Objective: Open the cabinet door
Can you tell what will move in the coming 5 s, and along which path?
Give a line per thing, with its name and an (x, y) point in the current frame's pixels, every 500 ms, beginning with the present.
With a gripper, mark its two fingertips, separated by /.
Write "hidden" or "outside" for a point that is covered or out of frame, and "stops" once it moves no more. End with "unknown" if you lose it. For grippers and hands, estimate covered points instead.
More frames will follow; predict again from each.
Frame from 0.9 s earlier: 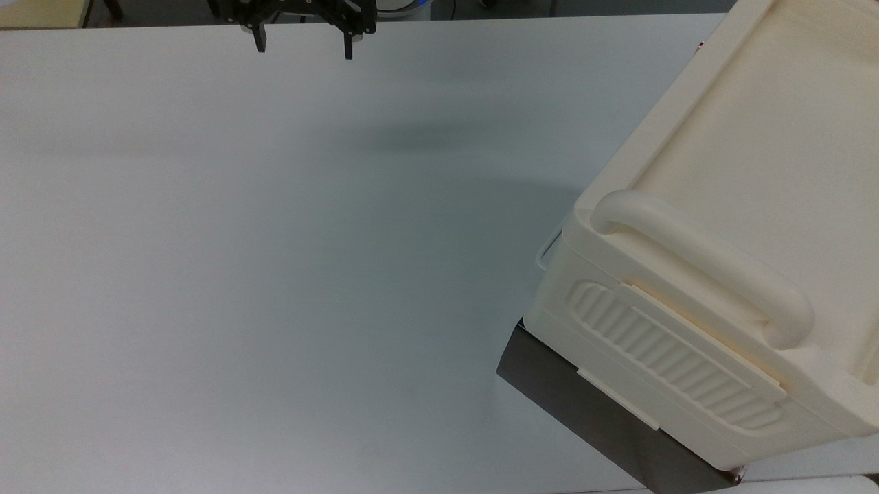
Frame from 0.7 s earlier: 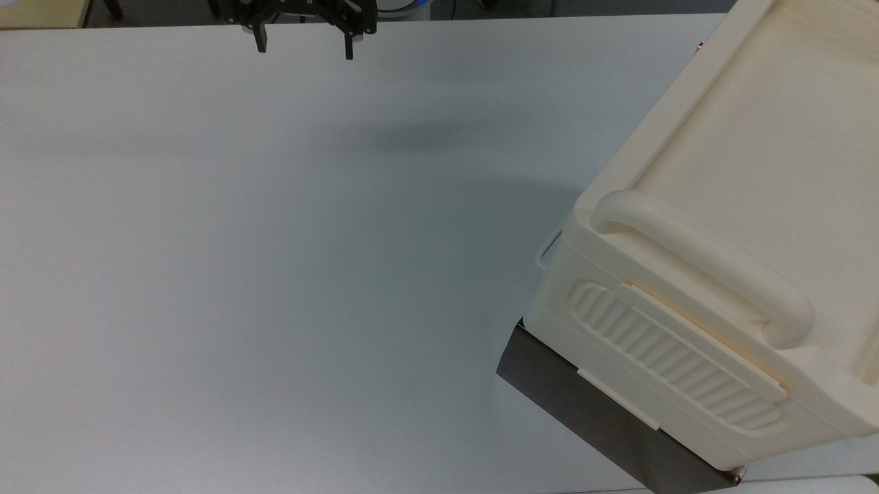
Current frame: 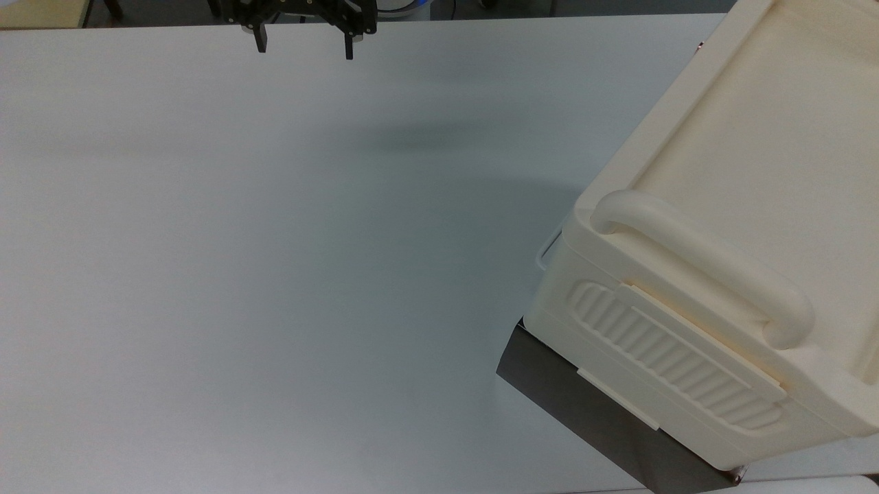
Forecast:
cream cabinet door with copper handle: (639, 148) (639, 148) (639, 148) (639, 148) (639, 148) (639, 148) (639, 148) (639, 148) (639, 148) (639, 148) (620, 136)
gripper: (269, 45)/(348, 51) (299, 52)/(379, 53) (451, 59)/(527, 38) (560, 66)/(623, 27) (638, 87)/(686, 41) (671, 94)/(707, 54) (681, 84)/(705, 57) (671, 88)/(697, 61) (678, 84)/(697, 65) (687, 75)/(694, 67) (646, 57)/(655, 49)

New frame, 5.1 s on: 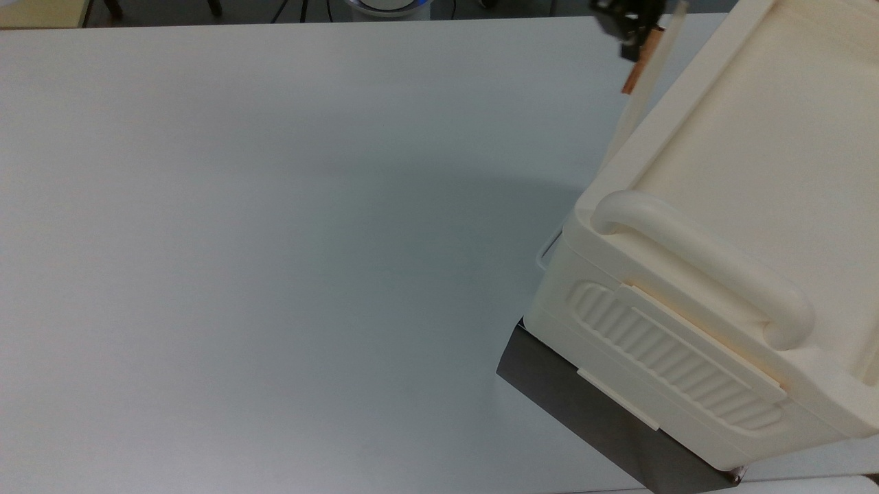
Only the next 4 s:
cream cabinet door with copper handle: (618, 134) (566, 127) (566, 126) (560, 126) (546, 130) (480, 156) (455, 174) (447, 180) (440, 187)
gripper: (634, 57)/(645, 47) (494, 40)/(546, 7) outside outside (599, 14)/outside (497, 67)/(553, 31) (434, 81)/(502, 46) (384, 93)/(456, 64) (316, 78)/(394, 68)

